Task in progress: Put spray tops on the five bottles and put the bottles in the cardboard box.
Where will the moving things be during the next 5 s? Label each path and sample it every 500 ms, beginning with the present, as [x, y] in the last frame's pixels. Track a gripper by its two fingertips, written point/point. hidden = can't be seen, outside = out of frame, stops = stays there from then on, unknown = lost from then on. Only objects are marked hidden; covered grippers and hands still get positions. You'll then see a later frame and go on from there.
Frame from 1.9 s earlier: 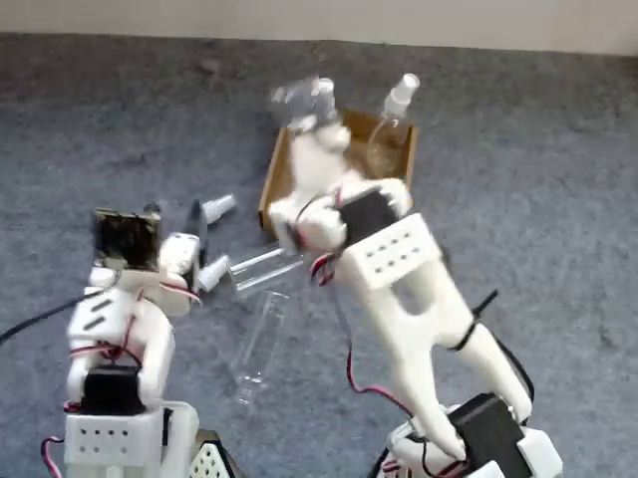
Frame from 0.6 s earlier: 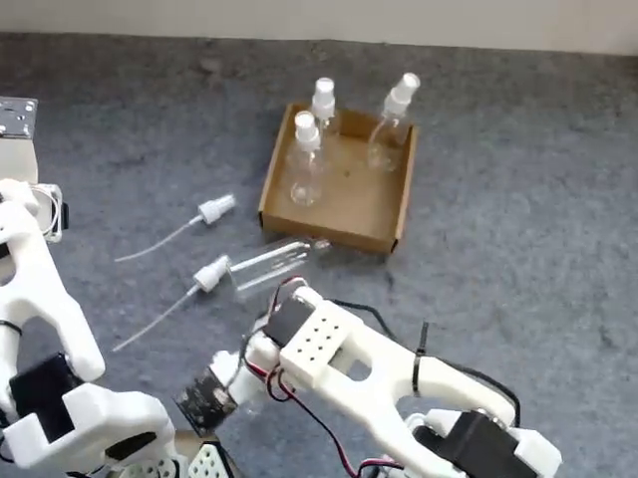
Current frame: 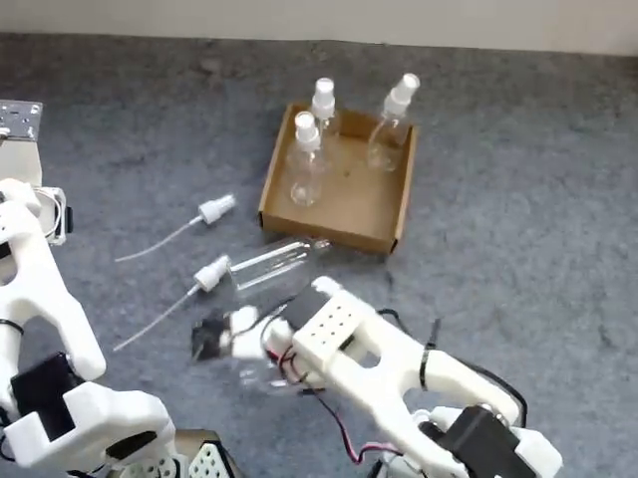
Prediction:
clear plastic bottle: [279, 376] [387, 311] [530, 297] [532, 296] hidden hidden hidden hidden hidden hidden [441, 279]
white spray top with tube: [191, 221] [191, 221] [191, 221] [191, 221] [184, 246] [176, 272] [171, 291] [171, 297] [171, 297] [167, 288] [150, 239]
left gripper: [24, 223]/[68, 217] [32, 225]/[77, 219] [179, 199]/[211, 208] [202, 200]/[228, 213] [188, 227]/[209, 239] [174, 255]/[191, 264] [167, 275]/[181, 283] [169, 281]/[183, 289] [169, 280]/[183, 288] [165, 267]/[180, 274] [146, 207]/[164, 210]
right gripper: [283, 389]/[285, 361] [379, 327]/[399, 301] [508, 319]/[534, 287] [510, 317]/[536, 287] [516, 300]/[542, 273] [521, 283]/[548, 260] [528, 273]/[555, 252] [534, 277]/[560, 256] [531, 283]/[558, 261] [512, 277]/[542, 257] [409, 251]/[447, 242]

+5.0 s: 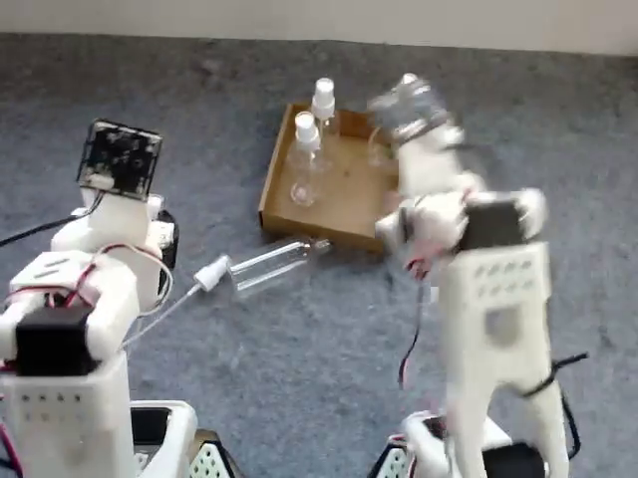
clear plastic bottle: [441, 279] [303, 309] [273, 311] [269, 307] [267, 306] [278, 276] [288, 261] [297, 264] [305, 270] [309, 273] [310, 277]
white spray top with tube: [150, 239] [150, 207] [153, 212] [157, 202] [176, 203] [224, 180] [200, 181] [199, 185] [209, 188] [221, 190] [233, 191]
left gripper: [146, 207]/[164, 210] [103, 176]/[134, 163] [107, 200]/[132, 182] [111, 188]/[134, 173] [134, 191]/[161, 178] [191, 206]/[211, 200] [211, 206]/[226, 205] [186, 202]/[202, 200] [154, 198]/[171, 194] [158, 188]/[176, 182] [170, 176]/[191, 169]
right gripper: [409, 251]/[447, 242] [271, 315]/[304, 285] [237, 319]/[273, 285] [234, 316]/[270, 282] [233, 315]/[269, 281] [240, 278]/[282, 248] [246, 260]/[296, 234] [256, 263]/[307, 239] [266, 270]/[317, 246] [270, 274]/[320, 249] [272, 278]/[321, 252]

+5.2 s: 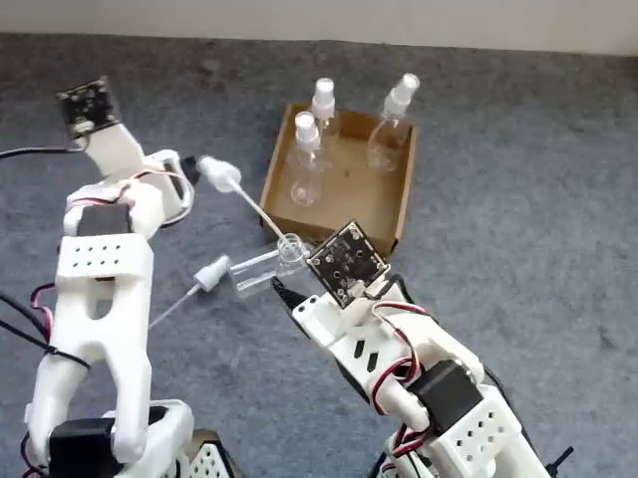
clear plastic bottle: [311, 278] [311, 278] [311, 278] [311, 278] [311, 278] [321, 279] [344, 283] hidden hidden hidden hidden
white spray top with tube: [237, 191] [241, 190] [223, 199] [223, 199] [223, 203] [205, 208] [164, 200] hidden hidden [179, 231] [178, 233]
left gripper: [175, 171]/[196, 163] [167, 161]/[190, 153] [163, 159]/[195, 143] [199, 179]/[232, 163] [203, 187]/[229, 175] [193, 182]/[213, 172] [158, 164]/[183, 158] [152, 179]/[175, 179] [162, 202]/[182, 207] [170, 216]/[189, 224] [177, 221]/[195, 230]
right gripper: [273, 280]/[322, 253] [273, 280]/[322, 253] [273, 280]/[322, 253] [273, 280]/[322, 253] [273, 280]/[322, 253] [284, 281]/[333, 255] [313, 284]/[360, 260] [399, 291]/[444, 274] [457, 299]/[500, 290] [470, 306]/[512, 303] [476, 309]/[517, 309]

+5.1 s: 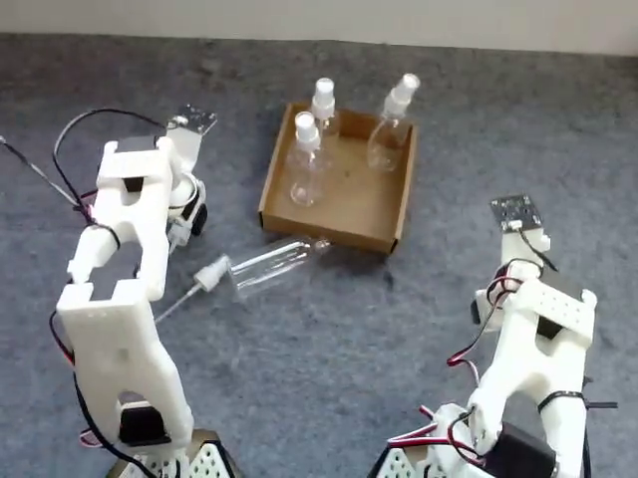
clear plastic bottle: hidden hidden hidden [309, 304] [285, 308] [277, 310] [277, 304] [284, 296] [300, 288] [311, 268] [319, 243]
white spray top with tube: [177, 233] [174, 224] [165, 208] [145, 191] [160, 196] [180, 198] [203, 215] [231, 236] [265, 246] [284, 228] [298, 200]
left gripper: [177, 221]/[196, 230] [178, 202]/[197, 207] [171, 168]/[193, 169] [116, 147]/[156, 137] [120, 157]/[163, 142] [144, 158]/[184, 145] [172, 175]/[207, 165] [204, 200]/[235, 195] [238, 215]/[269, 218] [233, 221]/[272, 225] [213, 224]/[263, 227]
right gripper: [476, 309]/[517, 309] [475, 296]/[516, 296] [464, 268]/[505, 267] [313, 295]/[355, 270] [246, 313]/[282, 273] [237, 316]/[271, 273] [239, 310]/[274, 268] [249, 302]/[288, 264] [267, 295]/[311, 263] [276, 266]/[323, 238] [283, 229]/[332, 204]

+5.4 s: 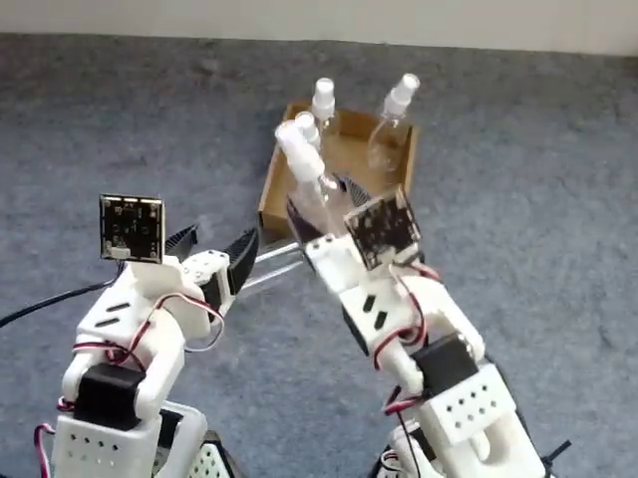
clear plastic bottle: [327, 221] [310, 162] [286, 212] [339, 191] [392, 170] [387, 169] stops
white spray top with tube: [310, 176] [294, 112] [259, 163] [327, 148] [395, 132] [389, 131] [384, 130] [382, 129] [384, 128] [388, 127] [392, 128]
clear bottle with spray top: [393, 125] [393, 125] [393, 125] [393, 125] [393, 125] [393, 122] [394, 118] [393, 116] stops
left gripper: [195, 226]/[255, 228] [211, 225]/[267, 239] [232, 220]/[292, 265] [229, 224]/[296, 256] [226, 228]/[299, 248] stops
right gripper: [289, 197]/[339, 175] [261, 143]/[313, 123] [232, 198]/[283, 174] [302, 175]/[347, 161] [371, 152]/[412, 147] [365, 149]/[407, 144] [360, 146]/[403, 142] [358, 144]/[401, 140] [359, 143]/[403, 140] [361, 142]/[407, 140] [362, 144]/[412, 142]

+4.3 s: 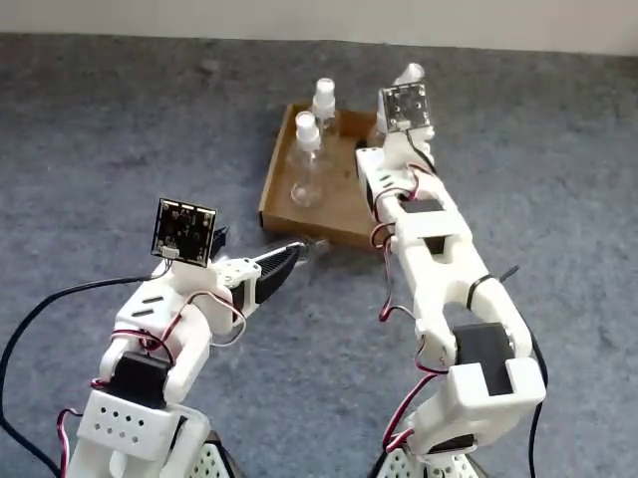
clear plastic bottle: [276, 266] [276, 266] [276, 266] [276, 266] [276, 266] [276, 266] [276, 266] [272, 267] [256, 274] [252, 275] [251, 272]
left gripper: [226, 228]/[299, 248] [226, 228]/[299, 248] [226, 228]/[299, 248] [224, 228]/[297, 248] [223, 228]/[296, 248] [142, 215]/[220, 219] [81, 217]/[161, 216] [72, 229]/[150, 237] stops
right gripper: [360, 142]/[405, 140] [362, 141]/[411, 140] [363, 147]/[415, 144] [366, 151]/[419, 148] [374, 160]/[428, 155] [314, 213]/[372, 202] [263, 247]/[320, 246] [253, 249]/[305, 266] [255, 253]/[302, 277] [246, 256]/[290, 288] [224, 255]/[271, 282]

